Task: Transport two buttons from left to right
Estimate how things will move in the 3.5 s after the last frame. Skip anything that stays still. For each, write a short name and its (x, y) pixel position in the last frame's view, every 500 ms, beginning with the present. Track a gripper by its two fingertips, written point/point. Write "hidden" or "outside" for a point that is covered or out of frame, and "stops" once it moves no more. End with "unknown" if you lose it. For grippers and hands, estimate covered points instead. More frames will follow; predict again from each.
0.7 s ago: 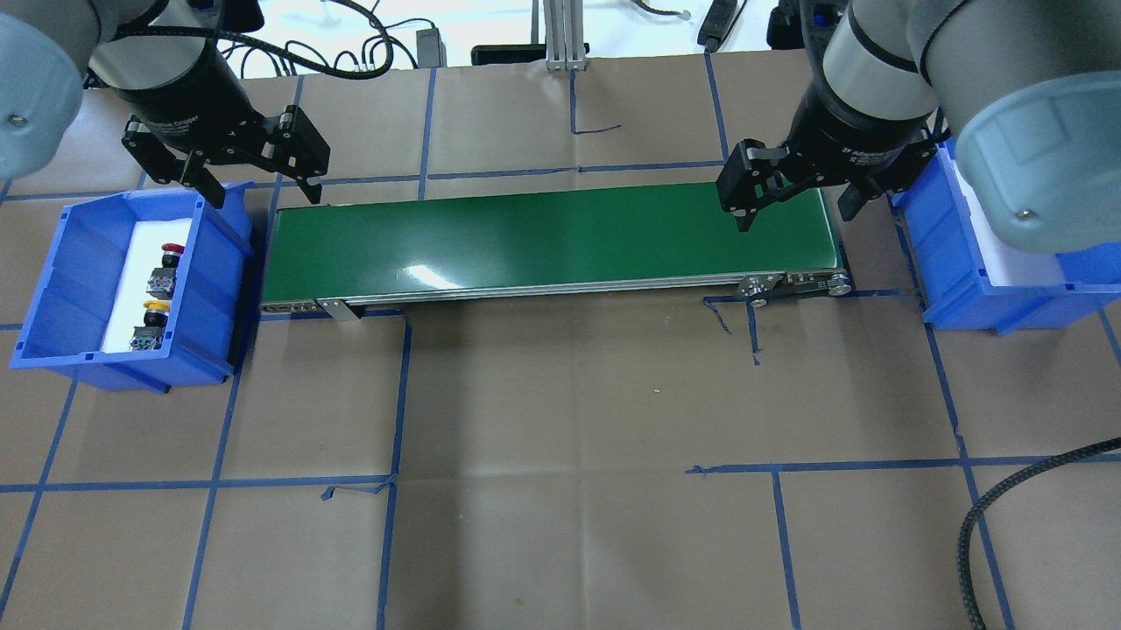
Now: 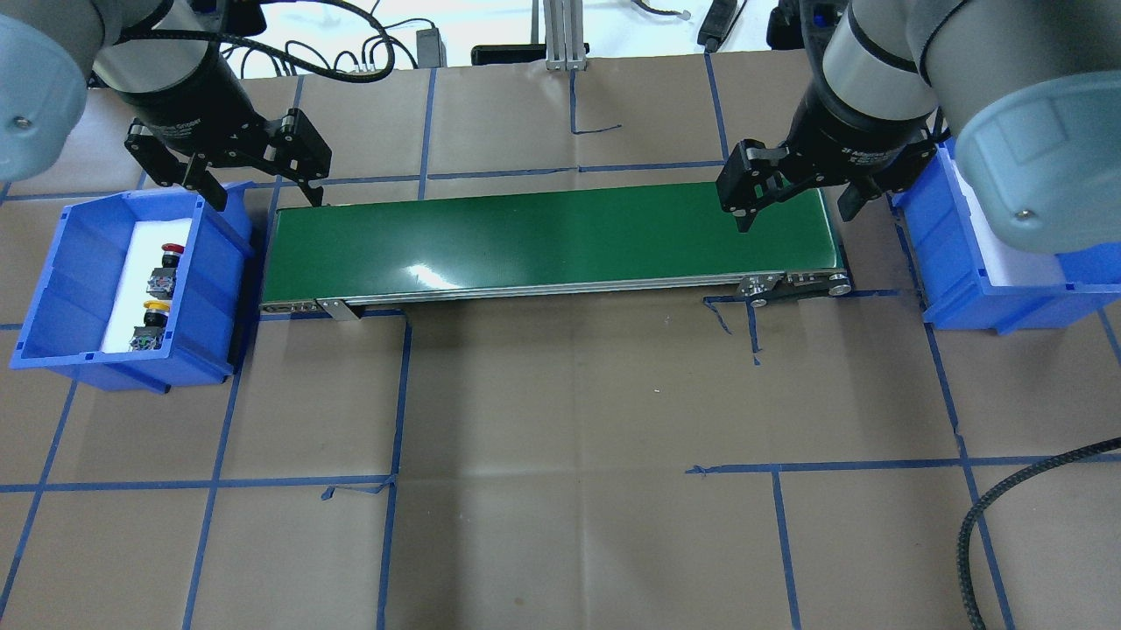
robot's left gripper: (229, 203)/(316, 199) (226, 208)/(313, 205) (132, 204)/(218, 199) outside/(66, 223) outside/(27, 245) (8, 260)/(78, 251) (69, 282)/(134, 278) (113, 318)/(173, 314)

